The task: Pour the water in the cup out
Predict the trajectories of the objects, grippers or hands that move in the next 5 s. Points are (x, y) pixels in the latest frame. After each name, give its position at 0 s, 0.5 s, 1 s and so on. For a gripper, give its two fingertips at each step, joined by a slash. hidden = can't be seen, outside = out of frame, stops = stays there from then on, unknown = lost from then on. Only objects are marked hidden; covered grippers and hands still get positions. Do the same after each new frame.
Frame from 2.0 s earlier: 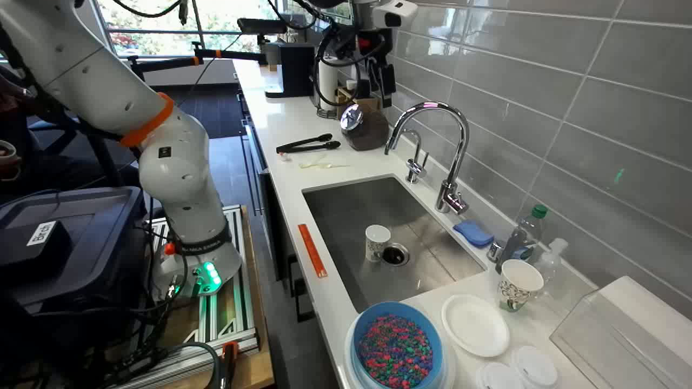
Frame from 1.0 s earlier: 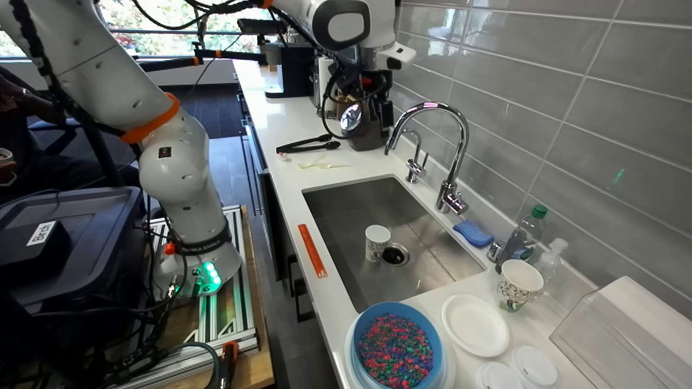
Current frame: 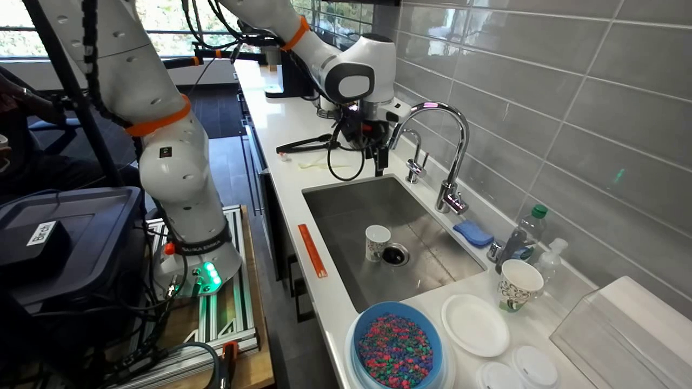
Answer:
gripper: (379, 176)/(369, 160) (386, 206)/(377, 187) (383, 223)/(375, 204) (388, 226)/(379, 208) (391, 244)/(380, 225) (389, 250)/(378, 233) (386, 250)/(379, 239) (386, 249)/(381, 241) (385, 246)/(382, 243) stops

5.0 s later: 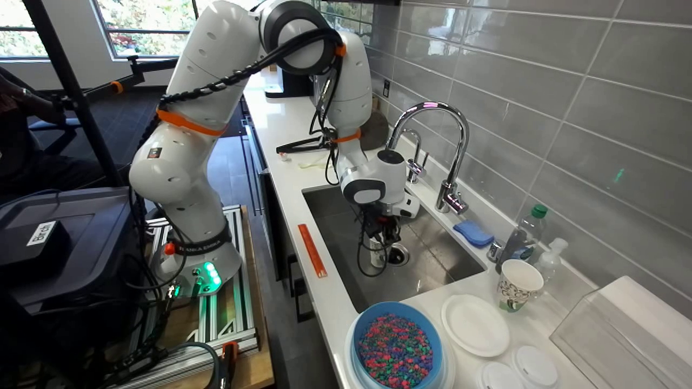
patterned paper cup: (381, 249) (386, 252) (390, 253) (393, 252) (396, 251) (397, 248) (398, 243) (399, 240) (401, 236) (401, 232) (404, 228)
gripper: (387, 244)/(386, 243) (393, 243)/(393, 242) (396, 243)/(395, 243) (398, 242)/(397, 242) (400, 240)/(399, 240) (401, 236)/(401, 236) (401, 231)/(400, 230) (402, 227)/(401, 227) (402, 223)/(402, 222) (401, 219)/(401, 219) (403, 215)/(402, 215)

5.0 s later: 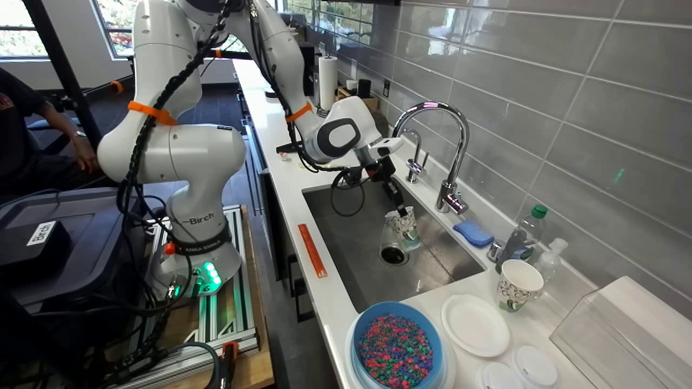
patterned paper cup: (404, 228) (407, 223) (409, 220) (412, 215) (415, 211) (417, 207) (418, 204) stops
gripper: (403, 215)/(402, 215) (404, 211)/(404, 210) (405, 206)/(405, 206) (406, 201)/(406, 201) (409, 195)/(409, 195) (413, 191)/(413, 191) (413, 189)/(413, 189) stops

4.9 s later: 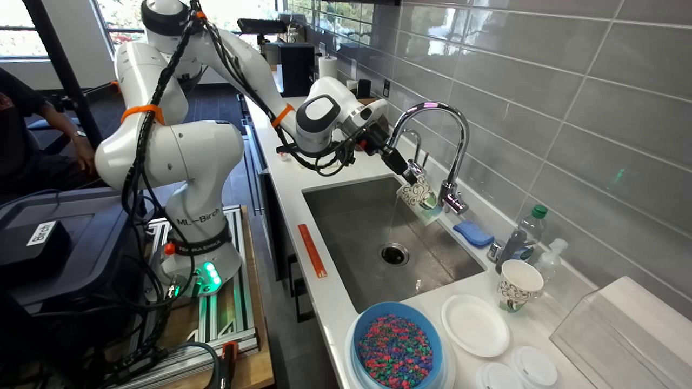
patterned paper cup: (419, 200) (419, 198) (412, 199) (407, 205) (403, 216) (397, 227) (388, 234) stops
gripper: (413, 184)/(413, 184) (413, 183)/(413, 183) (405, 181)/(405, 181) (400, 187)/(400, 187) (403, 201)/(403, 201) (400, 214)/(399, 214) (394, 224)/(393, 224) stops

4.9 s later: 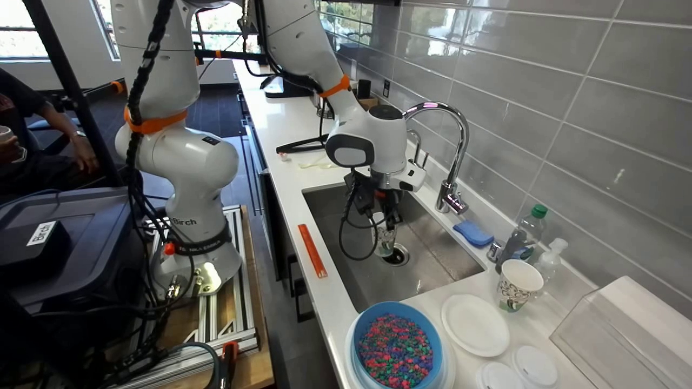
patterned paper cup: (384, 234) (390, 233) (395, 240) (396, 249) (394, 262) (395, 270) stops
gripper: (389, 228)/(389, 228) (394, 229)/(394, 228) (402, 246)/(401, 245) (402, 246)/(401, 245) (399, 263)/(398, 262) (399, 269)/(399, 268) (404, 272)/(402, 265) (408, 277)/(402, 257) (413, 273)/(404, 250) (405, 262)/(396, 239) (392, 253)/(382, 231)

